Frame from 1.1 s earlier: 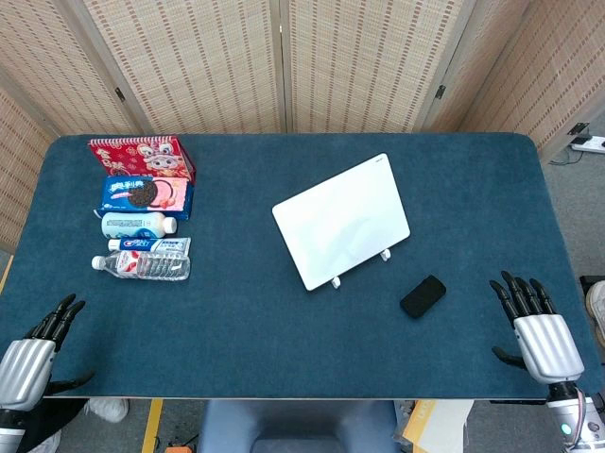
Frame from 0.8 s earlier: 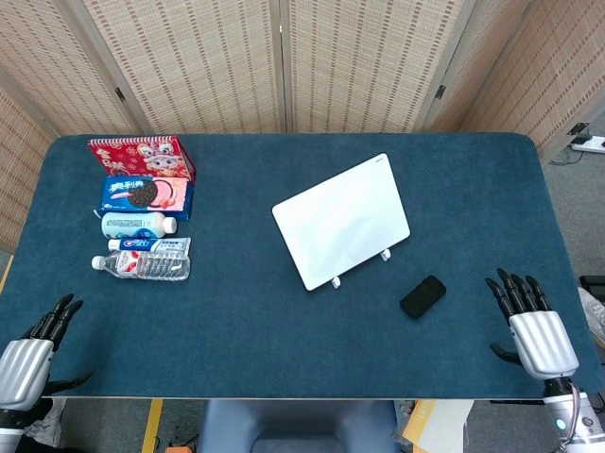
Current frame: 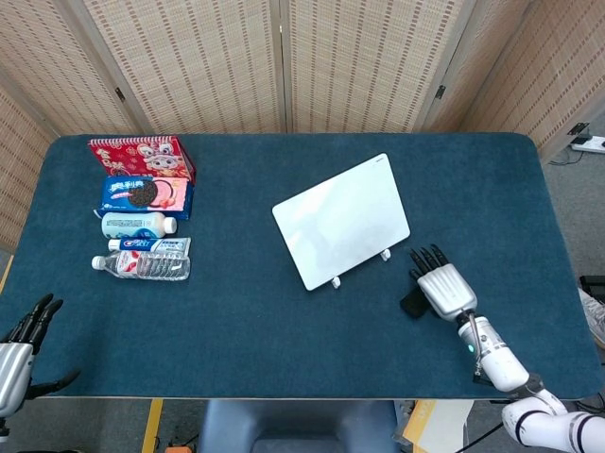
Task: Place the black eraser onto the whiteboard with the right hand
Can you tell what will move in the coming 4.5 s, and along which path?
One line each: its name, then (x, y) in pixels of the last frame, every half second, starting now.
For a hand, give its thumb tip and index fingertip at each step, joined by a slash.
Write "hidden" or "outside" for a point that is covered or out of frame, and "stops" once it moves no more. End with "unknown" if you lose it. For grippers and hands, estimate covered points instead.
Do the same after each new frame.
black eraser: (423, 296) (423, 296) (423, 296) (426, 296) (419, 279) (380, 251) (346, 230) stops
right robot hand: (410, 272)/(410, 252) (406, 276)/(405, 258) (413, 281)/(408, 258) (416, 279)/(411, 253) (413, 261)/(411, 230) (377, 233)/(378, 199) (340, 207)/(345, 180) (347, 221)/(348, 190) (401, 287)/(392, 230) (456, 330)/(448, 267)

